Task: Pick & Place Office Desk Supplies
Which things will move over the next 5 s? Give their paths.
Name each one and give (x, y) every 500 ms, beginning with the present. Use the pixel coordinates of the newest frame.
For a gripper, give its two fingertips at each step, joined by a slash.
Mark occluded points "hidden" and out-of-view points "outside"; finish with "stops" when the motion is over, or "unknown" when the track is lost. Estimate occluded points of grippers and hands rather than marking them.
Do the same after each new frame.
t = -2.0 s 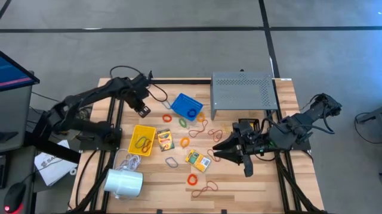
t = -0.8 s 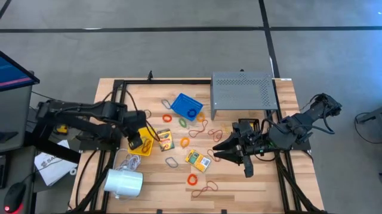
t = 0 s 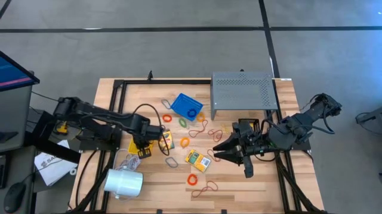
robot's left gripper: (144, 146)/(144, 146) (143, 146)/(143, 146) (141, 146)/(141, 146) (140, 145)/(141, 149) (139, 142)/(140, 151) (142, 135)/(140, 144) (159, 119)/(161, 129) (169, 107)/(171, 116) stops

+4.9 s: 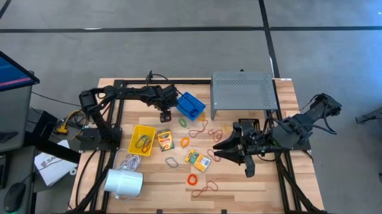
robot's left gripper: (167, 105)/(169, 113) (169, 107)/(170, 114) (168, 109)/(169, 111) (165, 111)/(165, 111) (159, 110)/(159, 110) (141, 132)/(141, 132) (137, 144)/(137, 144) (141, 146)/(141, 146) (142, 141)/(142, 145) (144, 139)/(144, 146) (162, 123)/(163, 131)
robot's right gripper: (214, 154)/(213, 148) (214, 154)/(213, 149) (216, 157)/(215, 152) stops

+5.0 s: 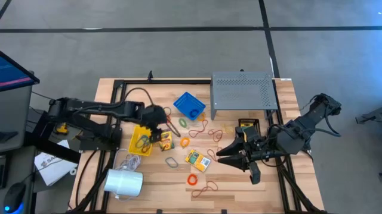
robot's left gripper: (162, 123)/(163, 131) (166, 119)/(167, 127) (169, 116)/(171, 124) (166, 117)/(168, 124) (167, 115)/(169, 122) (167, 115)/(169, 122) (167, 115)/(169, 122) (167, 115)/(169, 122) (167, 118)/(168, 121) (165, 120)/(165, 120) (161, 114)/(163, 117)

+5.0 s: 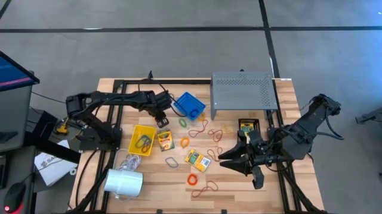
red coil hair tie: hidden hidden hidden hidden hidden hidden (170, 109) (179, 106) (186, 106) (188, 108) (190, 111)
robot's left gripper: (161, 114)/(163, 117) (159, 115)/(161, 119) (158, 117)/(161, 121) (160, 118)/(161, 121) (161, 120)/(162, 120) (161, 119)/(161, 119) (164, 118)/(164, 118) (182, 103)/(182, 103) (192, 103)/(192, 103) (192, 104)/(192, 104) (189, 106)/(191, 108)
robot's right gripper: (220, 164)/(218, 158) (220, 164)/(219, 158) (220, 163)/(219, 158) (220, 163)/(219, 157) (221, 162)/(219, 156) (221, 162)/(219, 156) (214, 155)/(213, 150) (209, 138)/(208, 134) stops

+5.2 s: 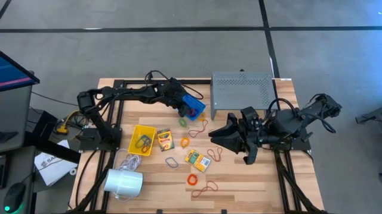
robot's left gripper: (189, 106)/(191, 109) (187, 113)/(187, 119) (188, 112)/(188, 118) (188, 113)/(188, 119) (188, 114)/(187, 120) (188, 112)/(188, 117) (187, 113)/(187, 115) (185, 113)/(185, 116) (186, 108)/(186, 116) (184, 123)/(182, 129) (179, 128)/(177, 135)

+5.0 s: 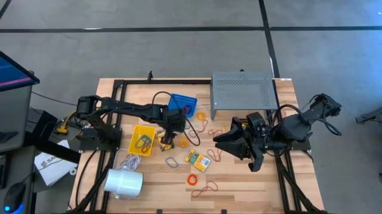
robot's left gripper: (179, 128)/(177, 135) (167, 125)/(168, 132) (163, 123)/(164, 129) (162, 126)/(164, 131) (163, 127)/(164, 132) (163, 127)/(165, 132) (163, 125)/(165, 130) (163, 123)/(164, 128) (162, 122)/(164, 128) (162, 125)/(164, 129) (162, 129)/(162, 130)
robot's right gripper: (215, 145)/(213, 140) (215, 145)/(213, 140) (216, 146)/(214, 141) (218, 148)/(216, 143) (219, 150)/(217, 144) (219, 150)/(217, 144) (220, 151)/(218, 146) (220, 151)/(218, 146) (221, 152)/(219, 146) stops

